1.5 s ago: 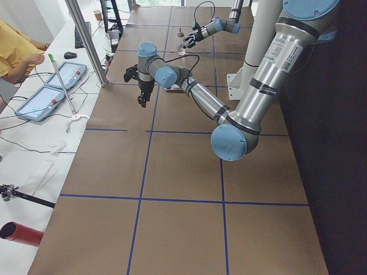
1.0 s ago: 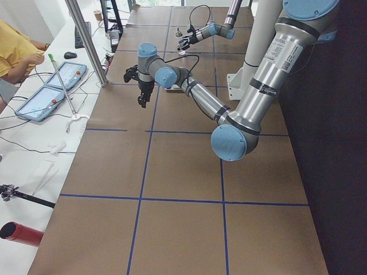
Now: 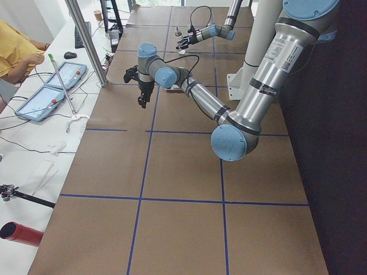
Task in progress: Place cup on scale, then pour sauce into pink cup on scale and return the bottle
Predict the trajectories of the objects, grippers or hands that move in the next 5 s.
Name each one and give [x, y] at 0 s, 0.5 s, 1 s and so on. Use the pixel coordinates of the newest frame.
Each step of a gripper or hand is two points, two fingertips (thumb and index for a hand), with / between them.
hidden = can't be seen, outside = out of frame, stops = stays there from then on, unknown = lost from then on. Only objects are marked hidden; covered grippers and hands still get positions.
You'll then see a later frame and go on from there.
clear glass sauce bottle: [179, 41] [179, 41] [178, 41] [178, 41] [178, 43] [179, 46] [179, 50] [178, 52] stops
hand on the right: [49, 47]/[51, 45] [49, 47]/[51, 45] [49, 47]/[51, 45] [48, 48]/[50, 45] [47, 49]/[49, 46] [45, 51]/[47, 48] [43, 53]/[46, 50] [44, 52]/[47, 49] [46, 49]/[49, 46] [48, 48]/[50, 45] [49, 47]/[51, 45]
robot's right gripper: [177, 46]/[177, 41] [176, 45]/[177, 40] [176, 47]/[176, 42] [176, 50]/[175, 43] [175, 51]/[174, 44] [177, 54]/[175, 45] [176, 55]/[175, 46] [176, 55]/[174, 46] [175, 53]/[174, 45] stops

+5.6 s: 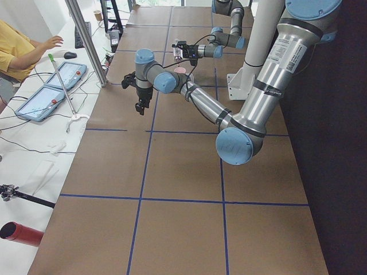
clear glass sauce bottle: [178, 53] [178, 53] [178, 53] [178, 52] [179, 52] [179, 49] [180, 45] stops
hand on the left: [60, 46]/[63, 41] [66, 50]/[69, 45] [72, 54]/[74, 50] [74, 55]/[76, 51] [74, 55]/[76, 51] [72, 54]/[74, 50] [68, 52]/[71, 47] [55, 42]/[58, 39] [38, 28]/[41, 27] [24, 20]/[26, 20] [14, 18]/[13, 16]

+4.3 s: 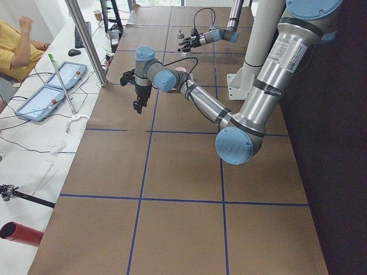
hand on the left: [29, 21]/[32, 21] [18, 19]/[19, 18] [8, 17]/[7, 15] [3, 16]/[1, 13] [5, 18]/[3, 16] [18, 29]/[19, 29] [31, 40]/[33, 42] [42, 52]/[44, 56] stops
robot's left gripper: [140, 113]/[145, 107] [140, 113]/[145, 107] [140, 113]/[145, 106] [140, 113]/[145, 106] [140, 113]/[145, 107] [140, 113]/[145, 106] [140, 113]/[145, 107] [140, 114]/[145, 108] [132, 121]/[138, 114] [116, 139]/[124, 131] [105, 171]/[117, 154]
robot's right gripper: [178, 49]/[179, 43] [178, 48]/[178, 43] [177, 48]/[178, 43] [179, 49]/[179, 42] [182, 49]/[183, 43] [188, 48]/[188, 41] [192, 39]/[191, 33] [189, 34]/[188, 28] [176, 24]/[176, 19] [163, 6]/[163, 0] outside

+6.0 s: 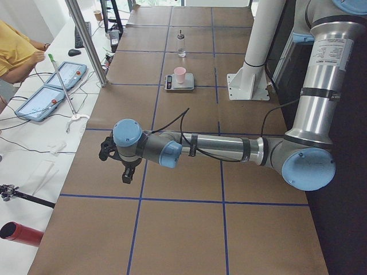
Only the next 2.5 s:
hand on the left: [43, 52]/[45, 56] [43, 52]/[46, 57] [42, 51]/[47, 59] [45, 51]/[52, 61] stops

